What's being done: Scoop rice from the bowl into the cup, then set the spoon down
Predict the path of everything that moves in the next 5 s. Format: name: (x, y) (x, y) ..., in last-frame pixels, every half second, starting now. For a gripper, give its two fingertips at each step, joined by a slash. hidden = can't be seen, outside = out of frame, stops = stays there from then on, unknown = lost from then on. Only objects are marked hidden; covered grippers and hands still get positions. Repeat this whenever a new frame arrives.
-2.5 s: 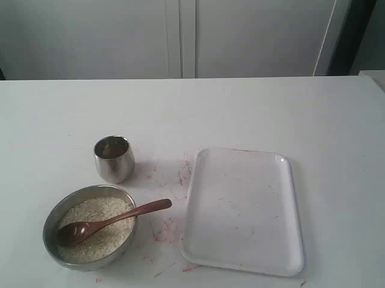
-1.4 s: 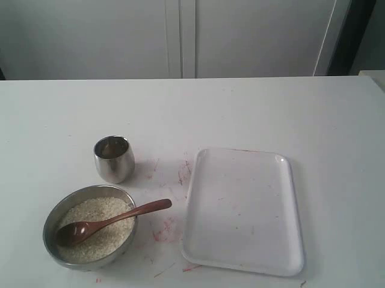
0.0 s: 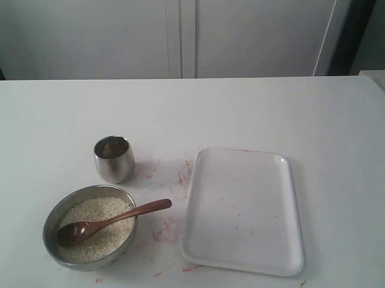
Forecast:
robot's right gripper: outside outside outside outside outside outside outside (148, 49)/(148, 49) (106, 146)/(106, 145) (106, 175)/(106, 175) (120, 192)/(120, 191)

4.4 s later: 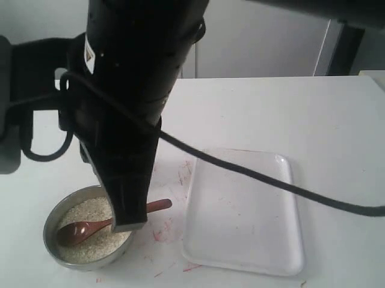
robot's right gripper: (105, 169)/(105, 169) (118, 184)/(118, 184) (132, 212)/(129, 192) (149, 215)/(145, 197) (150, 223)/(144, 196) (147, 223)/(141, 196) (148, 223)/(141, 196) (149, 219)/(144, 195) (150, 226)/(146, 204) (155, 226)/(150, 203) (154, 222)/(149, 199)

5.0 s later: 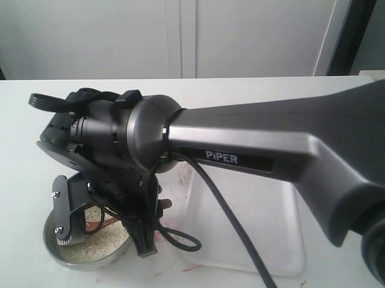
brown wooden spoon: (111, 221) (111, 222) (114, 224) (119, 208) hidden hidden hidden hidden hidden (133, 210) (124, 215)
robot's right gripper: (154, 222)/(149, 199) (147, 223)/(144, 204) (149, 219)/(147, 208) (154, 210)/(152, 198) (140, 171)/(136, 159) (136, 156)/(133, 144) (184, 162)/(180, 150) (178, 176)/(172, 164) (175, 188)/(169, 177) (173, 196)/(166, 185) (161, 201)/(154, 190)

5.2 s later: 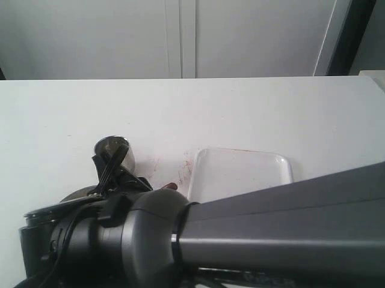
brown wooden spoon: (120, 217) hidden hidden hidden (141, 136) (145, 132) (146, 128) hidden hidden hidden hidden
robot's right gripper: (157, 205)/(150, 194) (148, 211)/(143, 200) (158, 208)/(155, 196) (157, 195)/(157, 183) (171, 167)/(175, 156) (176, 148)/(180, 138) (173, 131)/(176, 121) (175, 119)/(175, 108) (170, 110)/(169, 100) (171, 105)/(169, 95) (179, 123)/(176, 113)

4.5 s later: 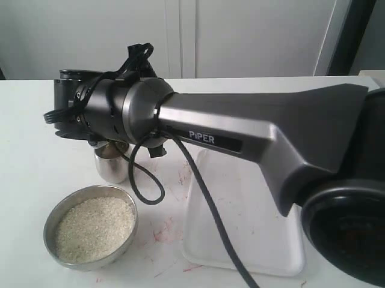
robot's right gripper: (171, 107)/(169, 96) (179, 122)/(176, 112) (174, 116)/(170, 106) (168, 112)/(164, 102) (173, 115)/(169, 105) (172, 104)/(168, 94) (174, 101)/(170, 92) (177, 111)/(173, 102) (177, 109)/(173, 100) (177, 111)/(173, 101) (176, 113)/(175, 103)

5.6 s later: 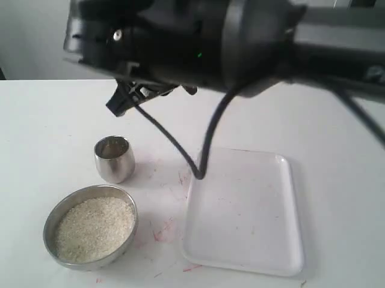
brown wooden spoon: hidden (197, 28) (202, 68) (207, 111) (217, 152) (242, 182) (242, 200) (243, 209) (243, 217) (241, 217) (240, 213)
robot's right gripper: (171, 76)/(180, 67) (188, 37)/(202, 31) (188, 66)/(204, 63) (190, 125)/(204, 125) (210, 166)/(223, 167) (235, 192)/(249, 194) (234, 215)/(246, 215) (236, 218)/(248, 219) (233, 234)/(245, 234) (236, 238)/(248, 238) (232, 230)/(243, 229)

